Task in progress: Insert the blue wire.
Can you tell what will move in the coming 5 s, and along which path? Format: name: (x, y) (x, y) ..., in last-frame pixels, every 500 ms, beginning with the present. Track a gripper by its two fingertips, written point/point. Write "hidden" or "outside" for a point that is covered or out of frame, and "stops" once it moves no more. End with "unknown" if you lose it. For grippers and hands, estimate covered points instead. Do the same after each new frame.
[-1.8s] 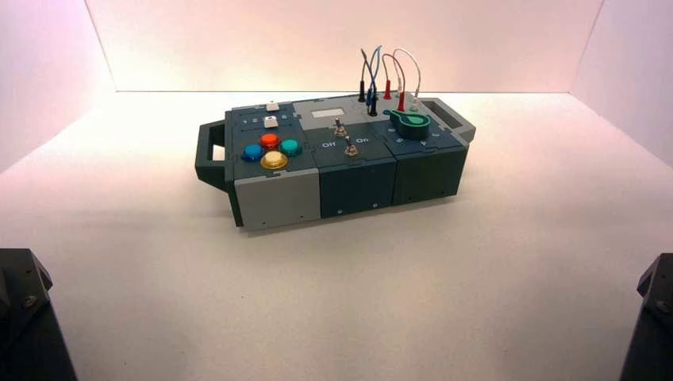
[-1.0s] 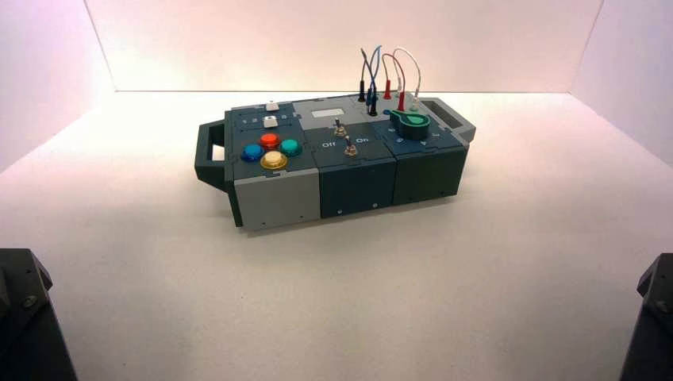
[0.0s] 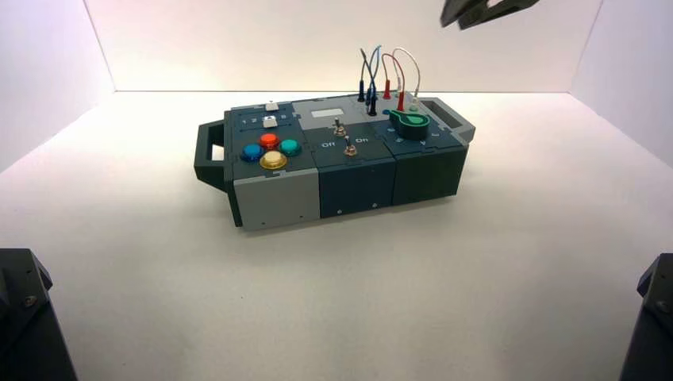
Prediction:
robot's right gripper: (436, 8)/(478, 20) (380, 37)/(419, 44) (362, 56)/(398, 60) (358, 56)/(394, 57) (375, 70)/(376, 70) (380, 67)/(381, 67) (389, 65)/(390, 65) (388, 62)/(388, 62) (390, 67)/(390, 67) stops

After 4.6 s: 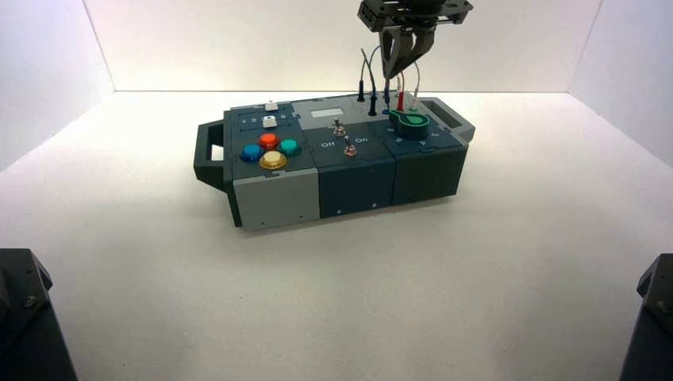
robot's right gripper: (388, 70)/(389, 70) (389, 73)/(390, 73) (376, 61)/(400, 59) (372, 62)/(409, 59) (373, 73)/(410, 69) (371, 83)/(407, 79) (369, 94)/(405, 90) (368, 96)/(402, 91) (381, 94)/(399, 91) (386, 92)/(390, 91) (386, 92)/(389, 92)

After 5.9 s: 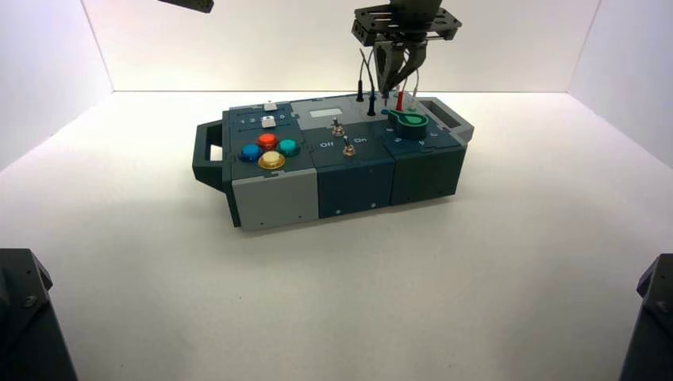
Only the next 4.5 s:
robot's right gripper: (382, 84)/(385, 83) (381, 93)/(384, 92) (381, 98)/(384, 98) (381, 103)/(384, 102) (370, 104)/(402, 99) (380, 77)/(414, 72) (398, 25)/(435, 22) outside outside outside

